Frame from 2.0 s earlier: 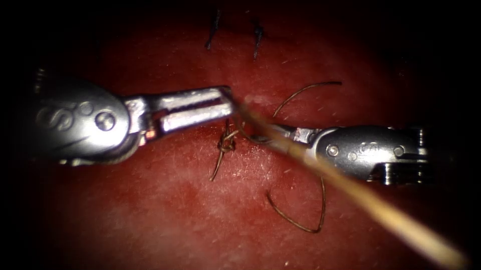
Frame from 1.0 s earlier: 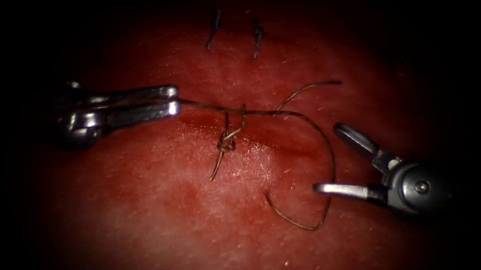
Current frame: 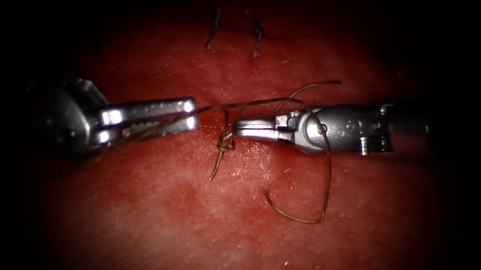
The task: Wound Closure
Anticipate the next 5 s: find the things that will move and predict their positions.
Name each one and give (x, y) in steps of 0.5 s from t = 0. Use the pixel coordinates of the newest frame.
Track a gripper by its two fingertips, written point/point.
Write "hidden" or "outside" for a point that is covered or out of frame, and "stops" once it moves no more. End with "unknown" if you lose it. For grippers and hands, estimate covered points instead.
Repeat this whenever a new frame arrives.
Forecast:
tan suture thread: (267, 131) (272, 147) (297, 158) (280, 148) (264, 146) (271, 157) (279, 168) (282, 173) (282, 174) (274, 178) (269, 180)
left gripper: (194, 104)/(197, 122) (219, 133)/(221, 143) (259, 171)/(260, 182) (287, 105)/(288, 120) (286, 72)/(287, 87) (276, 111)/(276, 124) (265, 149)/(265, 161) (270, 166)/(270, 178) (279, 166)/(279, 178) (282, 167)/(282, 178) (271, 175)/(271, 186)
right gripper: (235, 124)/(235, 132) (242, 125)/(241, 135) (246, 99)/(237, 137) (240, 99)/(226, 154) (242, 113)/(231, 164) (256, 117)/(244, 161) (269, 121)/(258, 159) (281, 120)/(267, 149) (295, 113)/(278, 131) (274, 115)/(254, 124) (267, 110)/(248, 120)

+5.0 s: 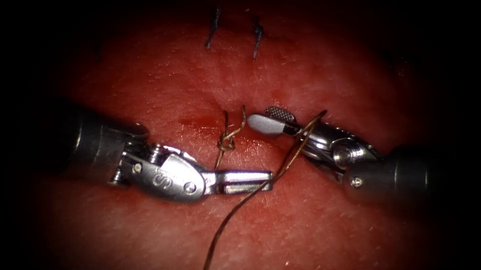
tan suture thread: (269, 180) (260, 158) (250, 135) (241, 113) (254, 126) (266, 133) (270, 137) (270, 140) (272, 132) (272, 105) (286, 143)
left gripper: (271, 175)/(271, 186) outside outside outside outside outside outside outside outside (176, 2)/(177, 9) (210, 133)/(209, 148)
right gripper: (267, 110)/(248, 120) (272, 124)/(258, 132) (277, 138)/(268, 145) (283, 151)/(277, 157) (279, 175)/(274, 182) (279, 197)/(272, 203) (280, 209)/(272, 215) (284, 216)/(265, 233) (292, 221)/(255, 256) outside (297, 134)/(276, 185)

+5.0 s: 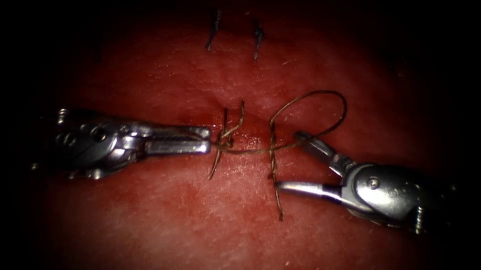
tan suture thread: (286, 143) (282, 154) (271, 147) (259, 144) (253, 149) (249, 153) (245, 160) (250, 168) (256, 176) (263, 184) (265, 180)
left gripper: (210, 133)/(209, 148) (210, 169)/(210, 181) (237, 131)/(236, 141) (254, 103)/(253, 113) (246, 108)/(245, 118) (244, 111)/(244, 120) (237, 118)/(236, 128) (233, 157)/(231, 167) (230, 203)/(228, 214) (228, 250)/(225, 261) outside
right gripper: (297, 134)/(276, 185) (259, 110)/(257, 120) (245, 138)/(259, 167) (239, 165)/(271, 211) (257, 184)/(294, 222) (251, 204)/(290, 236) (244, 207)/(284, 237) (255, 190)/(284, 214) (269, 171)/(286, 185) (284, 151)/(289, 157) (276, 130)/(280, 138)

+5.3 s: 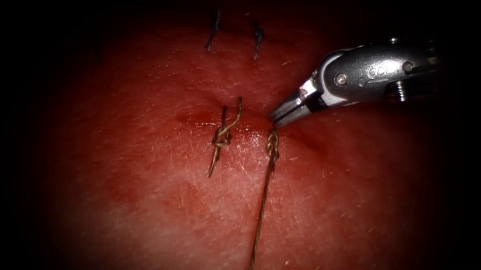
tan suture thread: (267, 178) (267, 192) (265, 194) (261, 192) (266, 170) (278, 146) (306, 153) (257, 154) (253, 166) (265, 180) (277, 195)
left gripper: outside outside outside outside (232, 168)/(228, 191) (290, 77)/(286, 97) (336, 54)/(332, 67) (280, 86)/(279, 95) (265, 128)/(264, 137) (265, 169)/(264, 179) (264, 210)/(263, 221)
right gripper: (271, 118)/(275, 126) (275, 91)/(278, 100) (294, 128)/(295, 152) (316, 172)/(313, 219) (310, 154)/(307, 189) (300, 134)/(299, 143) (250, 144)/(238, 166) (245, 139)/(224, 176) (262, 136)/(239, 168) (283, 133)/(258, 157) (304, 130)/(277, 146)

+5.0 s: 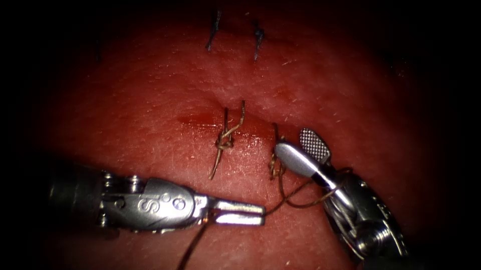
tan suture thread: (277, 195) (275, 196) (273, 197) (266, 198) (261, 200) (255, 161) (246, 135) (248, 135) (258, 129) (252, 127) (244, 121)
left gripper: (264, 210)/(263, 221) (262, 220)/(261, 231) (259, 229)/(259, 240) (253, 235)/(252, 246) (244, 235)/(243, 246) (223, 131)/(222, 142) outside outside outside outside outside
right gripper: (304, 130)/(277, 146) (294, 133)/(269, 143) (282, 136)/(261, 143) (263, 143)/(253, 148) (263, 147)/(257, 152) (274, 150)/(269, 155) (282, 156)/(277, 162) (284, 163)/(279, 169) (279, 178)/(273, 183) (306, 166)/(292, 182) (292, 140)/(274, 177)

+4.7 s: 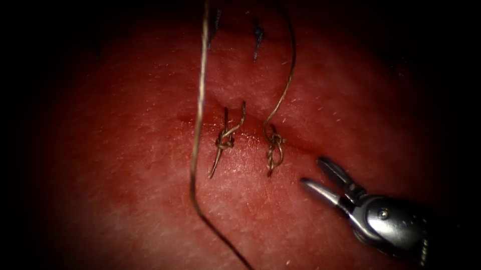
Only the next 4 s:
tan suture thread: (248, 127) (241, 116) (263, 101) (231, 131) (214, 148) (207, 157) (207, 157) (199, 169) (229, 97)
left gripper: outside outside (148, 2)/(150, 10) (120, 29)/(121, 37) (93, 60)/(94, 69) (67, 94)/(68, 105) (65, 97)/(65, 109) (59, 103)/(60, 113) outside
right gripper: (319, 158)/(302, 180) (274, 127)/(255, 175) (308, 127)/(287, 175) (305, 127)/(288, 173) (287, 140)/(269, 188) (258, 161)/(238, 213) (235, 146)/(221, 195) (232, 167)/(229, 175) (330, 116)/(307, 175)

